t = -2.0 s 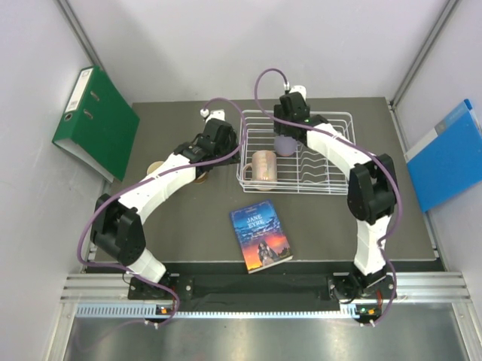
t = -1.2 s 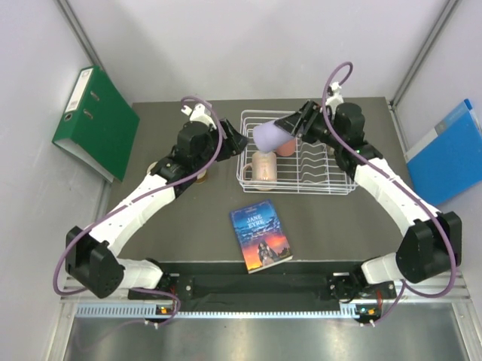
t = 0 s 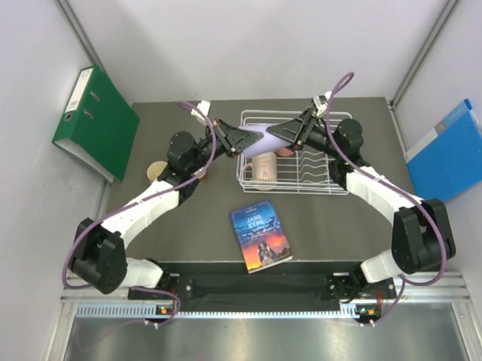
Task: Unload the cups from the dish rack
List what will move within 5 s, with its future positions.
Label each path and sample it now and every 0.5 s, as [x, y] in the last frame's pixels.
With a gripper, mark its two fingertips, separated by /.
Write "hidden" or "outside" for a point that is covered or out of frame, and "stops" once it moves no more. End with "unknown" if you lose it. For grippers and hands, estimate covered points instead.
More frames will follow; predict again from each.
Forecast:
purple plastic cup: [264, 140] [227, 128] [189, 133] [178, 141] [171, 139] [174, 140] [172, 138] hidden [170, 137] stops
robot's left gripper: [262, 135]/[263, 135] [226, 122]/[227, 121] [194, 128]/[196, 127] [184, 129]/[186, 128] [177, 135]/[179, 135] [178, 137]/[184, 134] [174, 117]/[184, 110] [212, 143]/[238, 137] [198, 152]/[225, 146] [198, 156]/[224, 150] [198, 160]/[224, 154]
robot's right gripper: [267, 130]/[268, 135] [264, 120]/[275, 124] [276, 115]/[298, 120] [276, 125]/[300, 129] [274, 125]/[298, 128] [274, 126]/[297, 129] [274, 127]/[300, 129] [282, 129]/[308, 128] [276, 138]/[301, 136] [275, 134]/[292, 133] [276, 134]/[290, 133]

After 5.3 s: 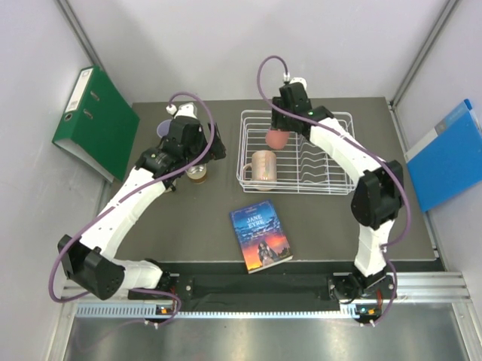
salmon pink plastic cup: [278, 135] [273, 128] [271, 130] [261, 133] [257, 134] [245, 111] [209, 118] [199, 128] [193, 141] [195, 140] [198, 141]
robot's left gripper: [198, 155]/[224, 149] [211, 144]/[231, 132] [238, 138]/[243, 124] [246, 135]/[250, 123] [259, 133]/[259, 131] [252, 108]/[253, 107] [218, 117]/[221, 116] [204, 129]/[207, 128] [201, 141]/[204, 140] [200, 142]/[211, 138] [199, 134]/[220, 127]
robot's right gripper: [275, 124]/[289, 124] [286, 119]/[294, 125] [283, 121]/[284, 126] [272, 124]/[273, 130] [266, 124]/[266, 130] [266, 111]/[275, 121] [281, 109]/[300, 119] [283, 115]/[304, 124] [282, 119]/[303, 128] [281, 121]/[302, 130] [281, 124]/[303, 133]

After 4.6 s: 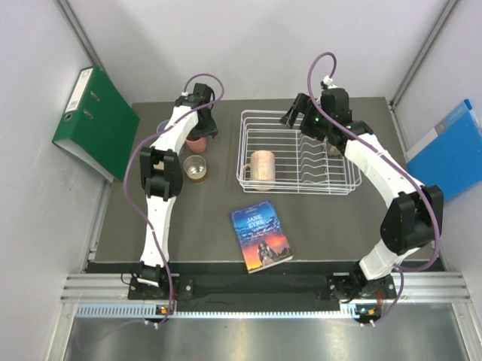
robot's left gripper: [200, 142]/[212, 138] [200, 131]/[221, 123] [210, 114]/[234, 107] [247, 150]/[274, 151] [235, 156]/[263, 156] [235, 159]/[263, 160] [237, 162]/[264, 163] [240, 163]/[266, 165] stops
robot's right gripper: [281, 121]/[302, 130] [282, 125]/[303, 133] [301, 131]/[327, 139] [314, 138]/[335, 145] [321, 142]/[337, 151] [322, 143]/[336, 153] [330, 143]/[342, 152] [333, 147]/[343, 155] [333, 149]/[338, 153] [334, 150]/[336, 152] [335, 140]/[338, 142]

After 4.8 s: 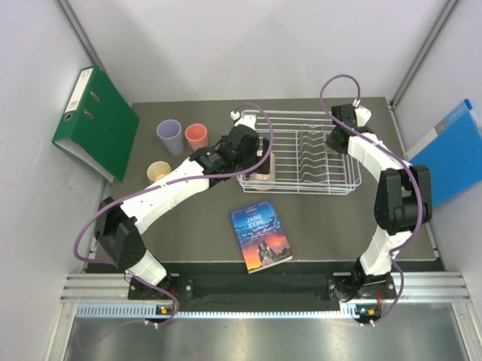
small beige mug: hidden [328, 129] [304, 133] [292, 128] [283, 131] [278, 135] [262, 141] [198, 157] [191, 166] [193, 167] [193, 176]
robot's left gripper: [242, 163]/[268, 165] [245, 161]/[271, 163] [238, 153]/[254, 140] [265, 133]/[269, 122] [278, 138]/[281, 128] [280, 131]/[280, 131] [269, 135]/[271, 134] [204, 156]/[206, 156] [190, 171]/[192, 171] [202, 166]/[204, 166] [201, 180]/[203, 180]
robot's right gripper: [334, 145]/[336, 147] [333, 130]/[336, 132] [310, 135]/[312, 137] [300, 132]/[300, 133] [290, 134]/[290, 135] [283, 141]/[283, 142] [284, 127]/[298, 138] [297, 133]/[318, 144] [293, 139]/[314, 149] [293, 140]/[314, 149] [291, 143]/[312, 152]

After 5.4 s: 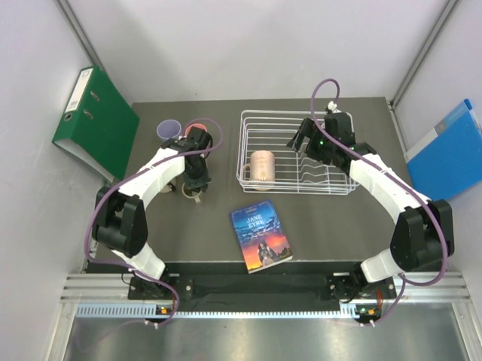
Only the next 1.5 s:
small beige mug: [192, 190] [196, 197] stops
robot's left gripper: [202, 191]/[204, 191] [205, 199]/[207, 198] [201, 201]/[207, 200] [191, 187]/[208, 183]

